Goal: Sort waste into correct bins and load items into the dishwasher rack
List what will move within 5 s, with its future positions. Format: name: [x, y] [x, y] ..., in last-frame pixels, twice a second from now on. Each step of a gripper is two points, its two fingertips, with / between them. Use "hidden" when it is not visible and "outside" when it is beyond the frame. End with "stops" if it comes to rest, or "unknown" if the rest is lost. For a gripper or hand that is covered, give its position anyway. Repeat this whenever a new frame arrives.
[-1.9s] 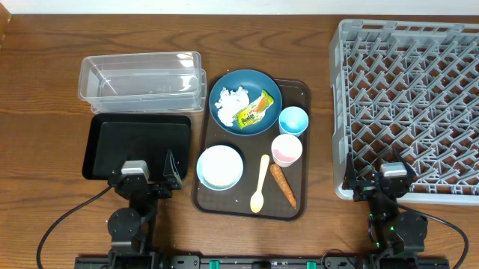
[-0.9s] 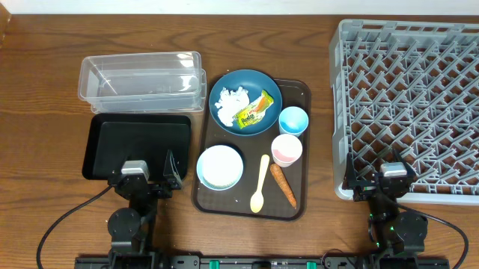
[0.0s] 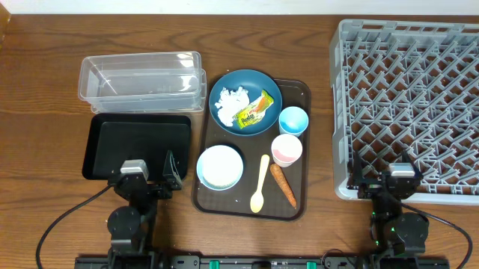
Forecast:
robot's left gripper: [130, 156]/[168, 152] [127, 127]/[166, 121] [128, 123]/[168, 118] [151, 90]/[188, 88] [213, 76]/[241, 83] [220, 92]/[244, 98] [231, 97]/[233, 97] [217, 69]/[218, 69] [157, 63]/[165, 62] [187, 68]/[206, 69] [187, 69]/[208, 71]
robot's right gripper: [358, 151]/[402, 151] [370, 125]/[417, 127] [355, 103]/[399, 99] [350, 103]/[393, 98] [350, 105]/[393, 100] stops

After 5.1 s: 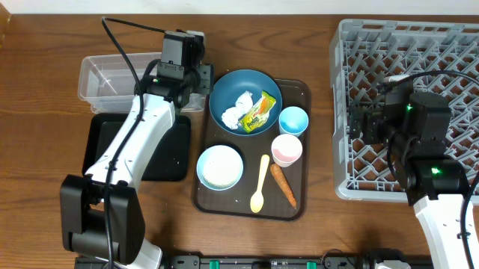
long crumpled white tissue: [237, 111] [237, 111] [238, 111] [222, 92] [183, 45] hidden hidden [168, 88] stops
yellow snack wrapper: [257, 112] [257, 112] [257, 112] [257, 112] [257, 112] [257, 112] [257, 112] [257, 112] [259, 112] [244, 97] [184, 53]
robot's left gripper: [188, 69]/[209, 71] [223, 87]/[243, 92] [225, 107]/[242, 112] [232, 109]/[233, 109] [176, 55]/[177, 56] [149, 62]/[168, 61] [201, 68]/[219, 70] [233, 105]/[249, 110] [239, 120]/[250, 123] [238, 110]/[239, 110] [161, 65]/[162, 65]

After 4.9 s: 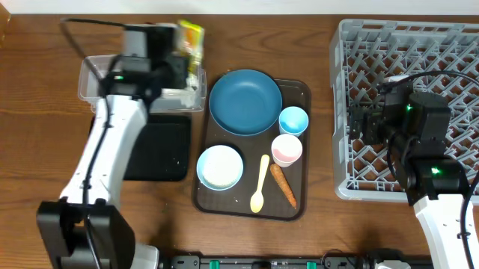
yellow snack wrapper: [190, 46] [161, 80] hidden [156, 87] [156, 87] [156, 87] [156, 87] [156, 87] hidden hidden [156, 87]
light blue cup: [293, 122] [293, 122] [293, 122] [293, 122] [293, 122] [293, 122] [293, 121] [290, 114] [282, 96] [274, 77] [278, 72]
robot's left gripper: [175, 66]/[176, 66] [147, 74]/[159, 72] [176, 64]/[190, 64] [254, 80]/[269, 86] [274, 103]/[287, 110] [276, 113]/[286, 118] [280, 115]/[281, 115] [274, 95]/[275, 95] [231, 54]/[232, 54] [248, 62]/[248, 62] [267, 66]/[268, 66]
robot's right gripper: [350, 109]/[392, 104] [350, 109]/[392, 104] [350, 109]/[392, 104] [351, 108]/[393, 104] [351, 110]/[393, 105] [351, 111]/[393, 106] [351, 111]/[393, 106] [357, 110]/[400, 108] [339, 95]/[370, 89] [299, 111]/[307, 85] [288, 102]/[299, 74]

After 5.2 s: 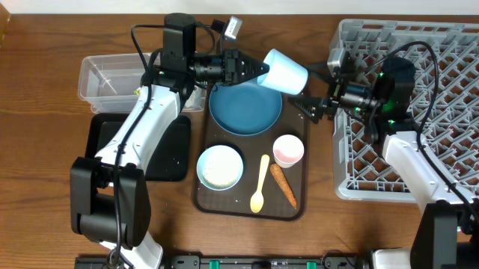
light blue cup: [283, 72] [283, 71] [283, 71] [282, 69] [285, 65] [303, 68] [361, 74] [424, 75] hidden hidden hidden
robot's left gripper: [268, 66]/[268, 66] [268, 65]/[268, 65] [268, 66]/[268, 66] [268, 66]/[269, 65] [245, 80]/[250, 78] [214, 84]/[221, 82] [199, 82]/[207, 80] stops
robot's right gripper: [289, 98]/[301, 68] [284, 99]/[293, 66] [283, 94]/[291, 65] [284, 89]/[291, 66] [286, 81]/[295, 65] [297, 79]/[311, 73] [357, 73]/[380, 72] [474, 97]/outside outside outside outside

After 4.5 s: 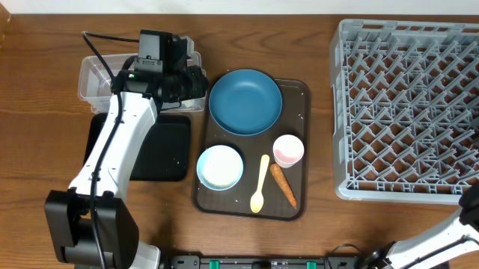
pink cup: [288, 151] [288, 151] [288, 151] [288, 151] [288, 151] [286, 152] [284, 152] [272, 110] [259, 53] [271, 59] [270, 59]
robot's left gripper: [199, 84]/[206, 82] [199, 85]/[206, 84] [199, 85]/[206, 84] [198, 86]/[208, 85] [239, 102]/[252, 105] [266, 134]/[279, 139] [271, 147]/[274, 148] [259, 122]/[260, 122] [248, 47]/[249, 47] [258, 58]/[259, 58] [259, 60]/[259, 60]
robot's right gripper: outside outside outside outside [407, 71]/[436, 78] [376, 70]/[407, 72] [377, 71]/[408, 72] [385, 70]/[419, 72] [340, 66]/[360, 52] [283, 81]/[285, 47] [275, 77]/[275, 52]

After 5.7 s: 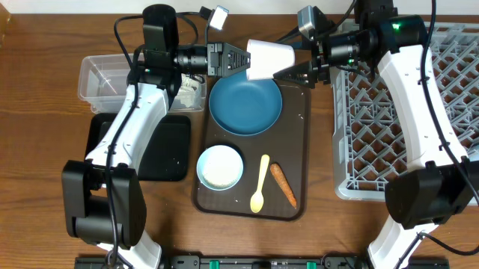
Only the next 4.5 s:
pink cup: [269, 60] [270, 59] [270, 59] [298, 55] [358, 75] [427, 114] [465, 140] [454, 150] [448, 154] [446, 154]
robot's left gripper: [259, 58]/[259, 58] [259, 57]/[259, 57] [258, 57]/[260, 57] [238, 87]/[243, 86] [175, 90]/[184, 89] [162, 87]/[173, 85] stops
robot's right gripper: [274, 75]/[273, 49] [273, 76]/[272, 48] [273, 72]/[274, 53] [300, 64]/[313, 53] [389, 72]/[411, 73] [459, 111]/outside [463, 133]/outside [449, 144]/[469, 156] [442, 143]/[468, 159] [449, 129]/[475, 146]

